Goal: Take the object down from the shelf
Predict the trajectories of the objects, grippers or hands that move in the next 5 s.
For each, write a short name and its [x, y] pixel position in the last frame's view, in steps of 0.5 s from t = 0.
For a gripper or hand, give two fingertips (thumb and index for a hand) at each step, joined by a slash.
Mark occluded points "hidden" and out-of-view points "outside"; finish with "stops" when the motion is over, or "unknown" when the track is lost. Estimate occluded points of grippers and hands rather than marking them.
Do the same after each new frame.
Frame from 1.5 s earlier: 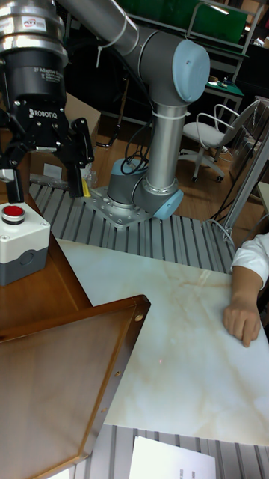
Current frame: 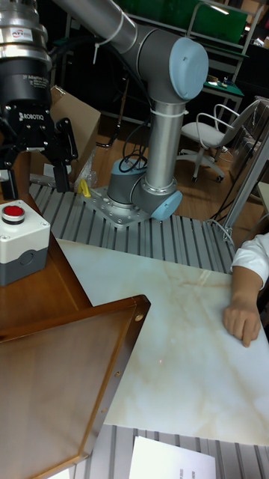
gripper: [11, 198]/[63, 191] [12, 197]/[62, 188] [5, 196]/[56, 188] [0, 195]/[52, 189] [0, 195]/[41, 191] [0, 195]/[31, 194] [0, 196]/[30, 196] [0, 198]/[39, 199] [0, 201]/[48, 202] [0, 207]/[50, 206] [0, 214]/[53, 211]

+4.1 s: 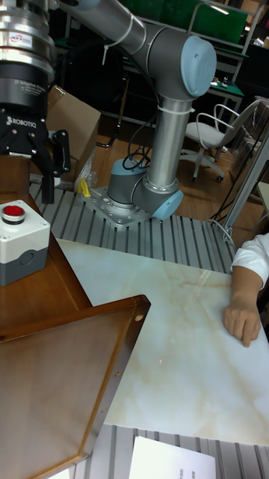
gripper: [0, 201]/[48, 202] [0, 208]/[50, 207] [0, 216]/[53, 212] [0, 221]/[55, 216] [0, 223]/[52, 216] [0, 225]/[49, 216] [0, 229]/[47, 220] [0, 232]/[47, 222] [0, 234]/[49, 223] [0, 236]/[50, 225] [0, 237]/[50, 226]

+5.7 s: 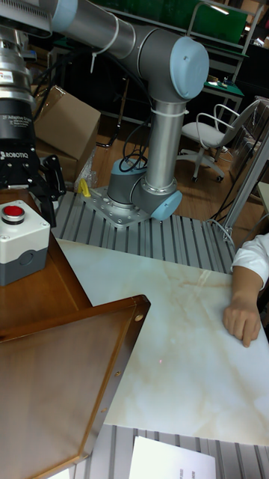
white and grey box with red button: [19, 242] [21, 242] [22, 242] [22, 242] [22, 242] [22, 242] [21, 240] [12, 234] [20, 219] [26, 206] [49, 198]
gripper: [0, 238]/[50, 226] [1, 239]/[55, 227] [2, 239]/[59, 228] [1, 239]/[56, 227] [0, 239]/[53, 226] [0, 239]/[52, 226] [0, 238]/[49, 226] [0, 232]/[39, 219] [0, 216]/[48, 208] [0, 204]/[56, 199] [21, 194]/[80, 192]

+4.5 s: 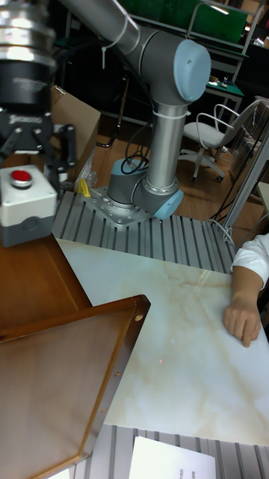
white and grey box with red button: [26, 206] [49, 198] [72, 190] [83, 185] [76, 186] [78, 190] [81, 193] [83, 193] [84, 185] [88, 179] [94, 181]
gripper: [0, 204]/[56, 199] [21, 194]/[80, 192] [43, 184]/[104, 185] [53, 180]/[115, 183] [46, 186]/[107, 188] [49, 189]/[108, 193] [52, 193]/[109, 198] [55, 194]/[110, 199] [58, 187]/[112, 191] [64, 183]/[115, 185] [70, 187]/[120, 187]

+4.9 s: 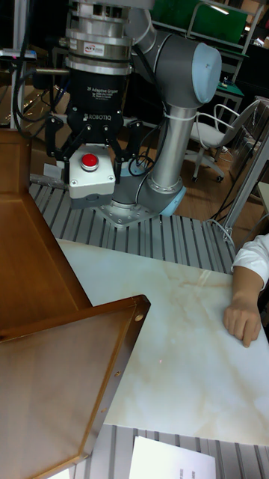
white and grey box with red button: [91, 177] [106, 197] [119, 218] [129, 240] [139, 263] [148, 281] [155, 293] [161, 302] [160, 311] [160, 321] [159, 330]
gripper: [67, 183]/[117, 183] [83, 204]/[132, 202] [99, 226]/[147, 222] [111, 249]/[157, 244] [123, 271]/[167, 267] [135, 289]/[176, 285] [144, 300]/[183, 294] [152, 308]/[188, 302] [151, 317]/[187, 312] [150, 327]/[186, 321] [149, 336]/[185, 330]
hand: [255, 335]/[246, 346] [255, 335]/[246, 346] [255, 335]/[246, 346] [255, 335]/[246, 346] [255, 335]/[246, 346] [256, 335]/[248, 345] [258, 335]/[251, 344] stops

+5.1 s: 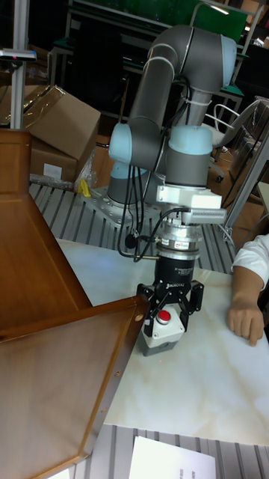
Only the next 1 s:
white and grey box with red button: [159, 330] [159, 334] [160, 338]
gripper: [149, 336]/[185, 330] [150, 340]/[185, 334] [152, 344]/[186, 338]

